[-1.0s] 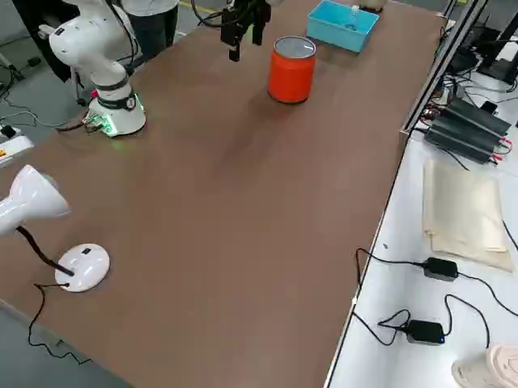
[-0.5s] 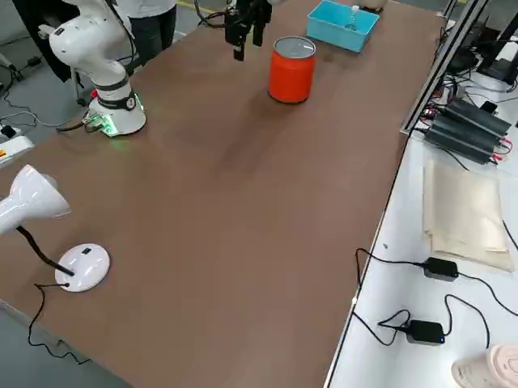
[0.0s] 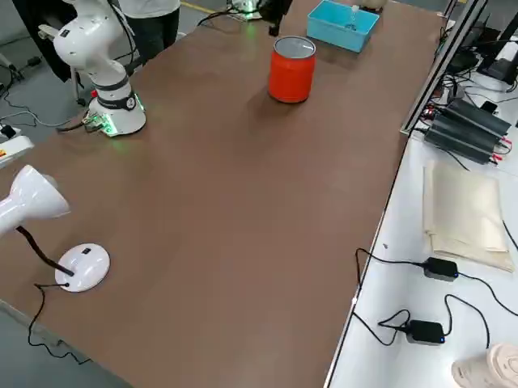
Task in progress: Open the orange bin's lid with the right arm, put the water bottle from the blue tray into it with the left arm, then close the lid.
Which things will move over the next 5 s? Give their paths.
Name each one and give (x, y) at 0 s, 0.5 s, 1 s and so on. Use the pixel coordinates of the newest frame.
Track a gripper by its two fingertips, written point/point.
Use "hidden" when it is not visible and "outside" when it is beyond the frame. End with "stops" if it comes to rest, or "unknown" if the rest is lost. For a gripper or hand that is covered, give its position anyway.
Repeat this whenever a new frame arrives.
clear water bottle: (351, 22) (351, 22) (351, 22) (351, 22) (352, 21) (354, 16) (356, 10) (357, 2) (344, 3) (331, 11) (319, 20)
robot's left gripper: outside outside (356, 10)/(358, 3) (352, 17)/(354, 11) (352, 18)/(353, 15) (355, 8)/(356, 5) outside outside outside outside (322, 5)/(319, 3)
robot's right gripper: (272, 36)/(274, 35) (297, 19)/(298, 19) (298, 16)/(298, 16) (304, 33)/(304, 33) (305, 43)/(306, 43) (305, 44)/(305, 44) (306, 45)/(306, 45) (304, 39)/(304, 39) (303, 22)/(303, 22) (298, 31)/(298, 31) (288, 43)/(288, 43)

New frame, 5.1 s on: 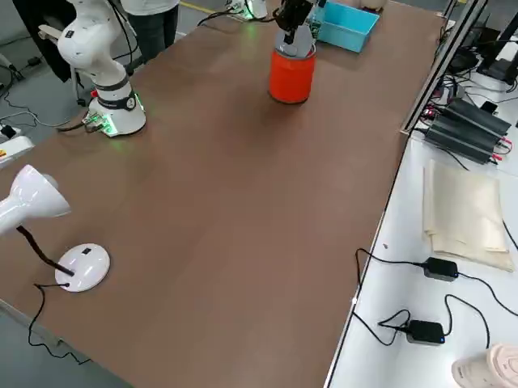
robot's left gripper: (321, 6)/(317, 4) (314, 17)/(311, 14) (336, 7)/(326, 1) outside outside outside outside outside outside stops
robot's right gripper: (288, 43)/(288, 42) (289, 44)/(289, 43) (289, 43)/(290, 43) (295, 35)/(295, 34) (289, 25)/(289, 25) (292, 38)/(293, 38) (295, 41)/(295, 41) (294, 44)/(294, 44) (300, 40)/(300, 40) (302, 26)/(302, 26) (276, 32)/(276, 32)

